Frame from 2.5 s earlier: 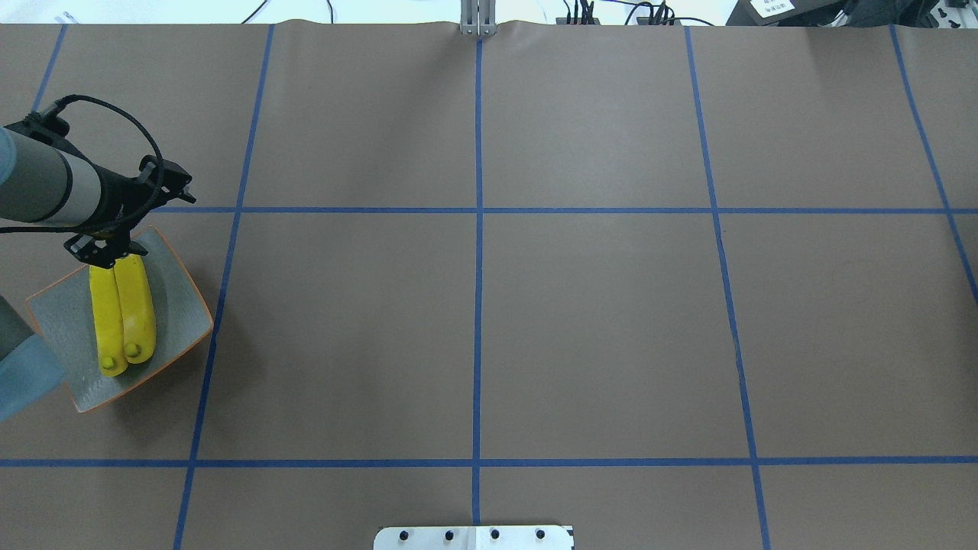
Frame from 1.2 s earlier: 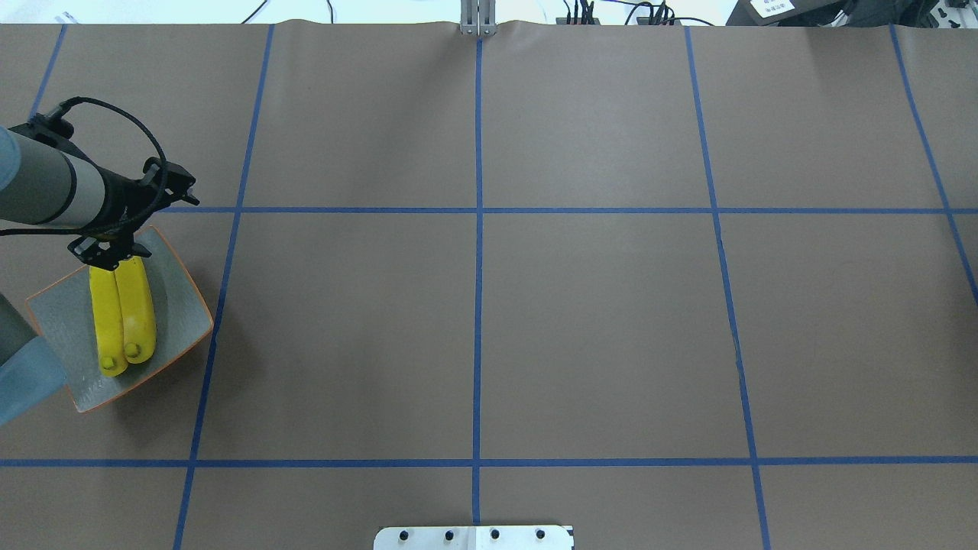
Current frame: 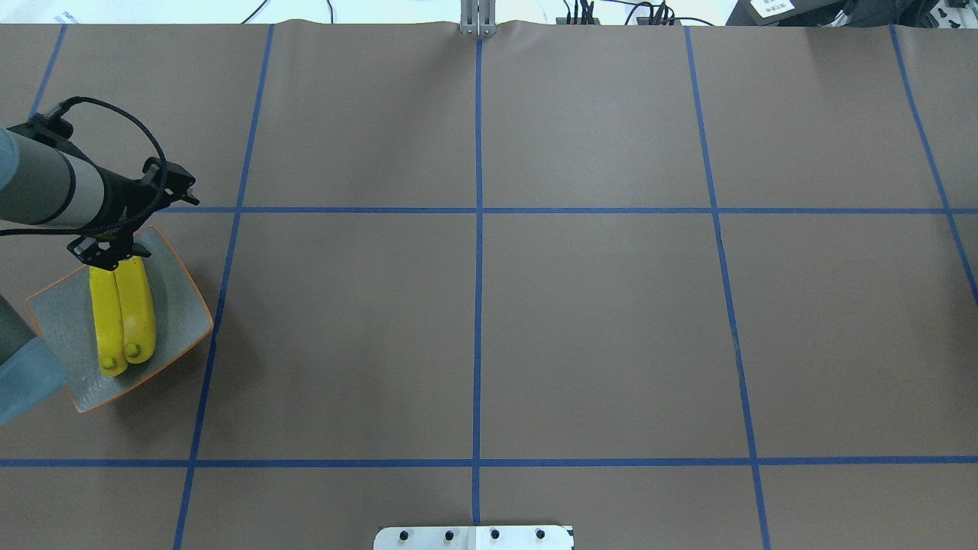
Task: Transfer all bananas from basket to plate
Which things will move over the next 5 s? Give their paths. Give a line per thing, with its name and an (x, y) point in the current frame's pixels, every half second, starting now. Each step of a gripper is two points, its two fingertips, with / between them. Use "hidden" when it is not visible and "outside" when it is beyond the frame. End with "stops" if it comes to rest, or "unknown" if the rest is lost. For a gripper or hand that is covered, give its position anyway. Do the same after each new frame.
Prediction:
yellow banana: hidden hidden hidden (973, 89) (831, 146) (704, 177) (614, 202) (564, 223) (527, 241) (519, 252) (510, 263)
robot's left gripper: (148, 249)/(193, 202) (149, 249)/(194, 202) (157, 246)/(202, 199) (175, 243)/(220, 197) (242, 252)/(288, 208) (360, 276)/(411, 233) (425, 295)/(479, 253) (442, 292)/(496, 251) (462, 290)/(514, 250) (472, 287)/(525, 247) (475, 287)/(528, 247)
robot's right gripper: outside outside outside outside (800, 123)/(823, 123) (677, 145)/(701, 149) (585, 163)/(609, 173) (532, 182)/(557, 193) (508, 196)/(534, 208) (498, 207)/(524, 218) (490, 213)/(517, 225)

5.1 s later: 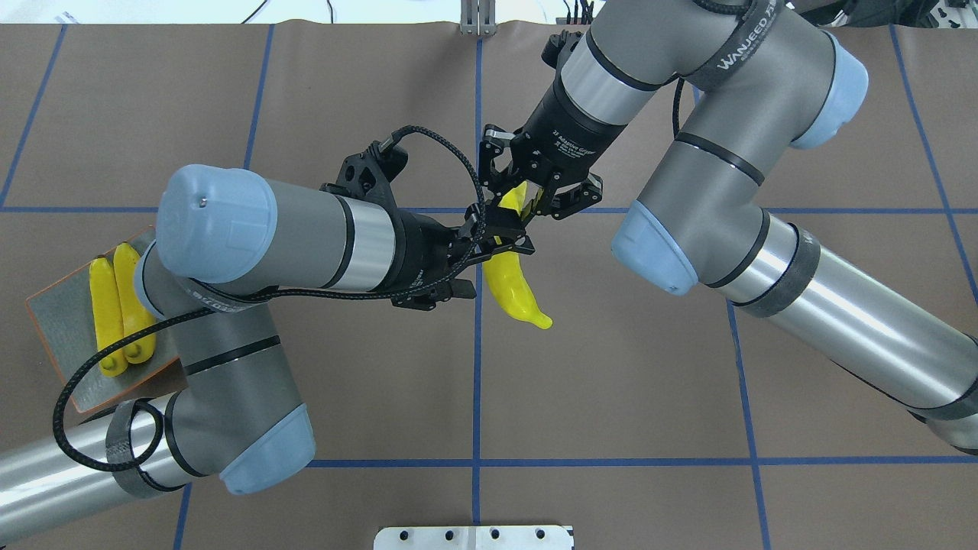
yellow banana: (509, 264) (509, 267) (511, 267) (512, 275) (493, 276) (423, 264) (323, 248) (239, 246) (184, 254) (159, 259) (161, 264)
robot's left gripper: (476, 287)/(529, 247) (481, 287)/(532, 248) (500, 278)/(525, 260) (501, 277)/(524, 260) (495, 277)/(517, 260) (413, 279)/(432, 260) (314, 243)/(326, 219) (235, 252)/(245, 227) (167, 260)/(178, 235) (153, 264)/(163, 241) (157, 269)/(166, 246)
robot's right gripper: (489, 214)/(517, 226) (486, 219)/(514, 231) (487, 221)/(514, 232) (481, 214)/(531, 235) (492, 189)/(557, 219) (550, 145)/(612, 180) (587, 133)/(647, 162) (600, 133)/(659, 159) stops

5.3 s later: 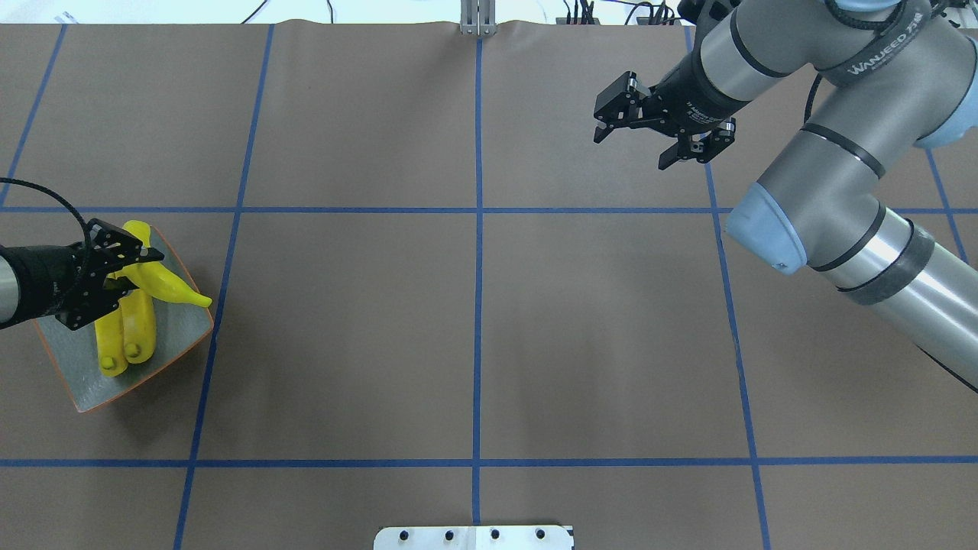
yellow banana: (156, 272) (130, 278) (110, 283) (102, 286) (95, 287) (104, 286) (115, 268) stops
robot's left gripper: (150, 277)/(160, 255) (118, 284)/(127, 261) (103, 288)/(112, 264) (98, 290)/(107, 266) (81, 294)/(90, 270) (83, 293)/(91, 269) (69, 310)/(87, 253) (67, 304)/(84, 244) (106, 279)/(125, 218) (189, 236)/(211, 172) (251, 227)/(277, 164)
robot's right gripper: (599, 140)/(658, 164) (597, 142)/(656, 166) (595, 144)/(654, 168) (595, 145)/(654, 169) (594, 146)/(653, 170) (594, 147)/(653, 171) (596, 149)/(655, 172) (599, 151)/(657, 174) (614, 154)/(673, 177) (685, 164)/(743, 177) (839, 191)/(898, 190)

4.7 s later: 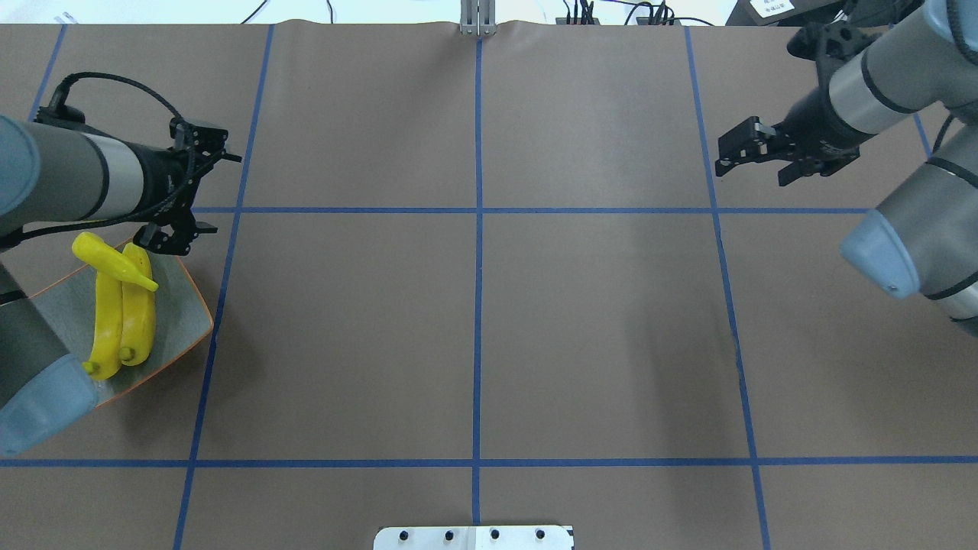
robot's left gripper: (211, 226)/(235, 162) (258, 231)/(285, 168) (262, 233)/(290, 171) (265, 234)/(292, 172) (272, 239)/(300, 178) stops
robot's right gripper: (723, 172)/(781, 180) (890, 195)/(951, 192) outside outside outside outside outside outside outside outside outside

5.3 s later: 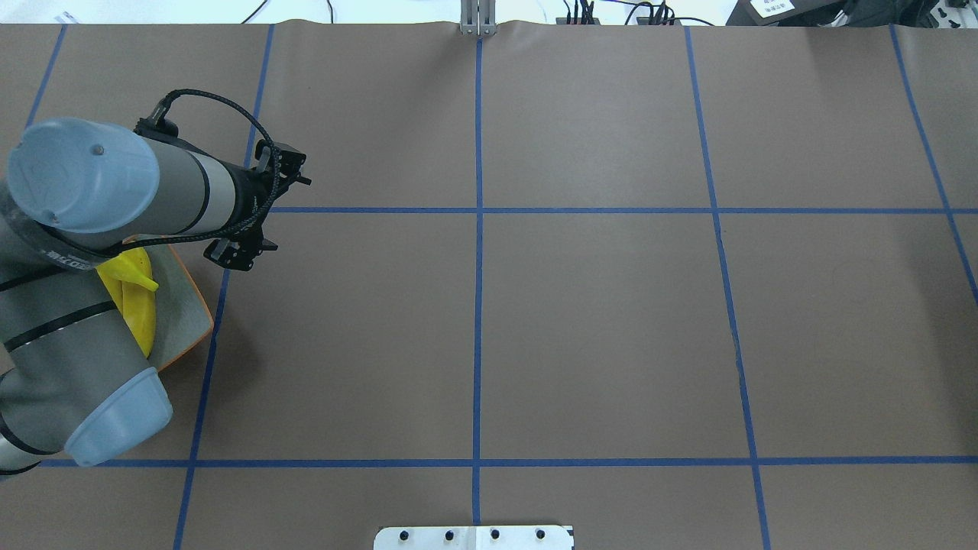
curved darker yellow banana: hidden hidden (847, 107) (674, 128) (588, 160) (537, 208) (514, 242) (508, 256) (504, 268) stops
robot's left gripper: (273, 242)/(304, 183) (272, 242)/(305, 184) (279, 237)/(315, 182) (325, 226)/(360, 172) (379, 230)/(414, 176) (410, 239)/(449, 191) (445, 251)/(487, 205) (459, 256)/(503, 212) (464, 258)/(509, 215) (473, 254)/(512, 217) (487, 249)/(510, 226)
robot's right gripper: outside outside (844, 137)/(864, 129) (672, 162)/(693, 157) (579, 197)/(602, 196) (536, 242)/(560, 241) (513, 278)/(537, 275) (505, 289)/(530, 286) (498, 299)/(524, 296) stops

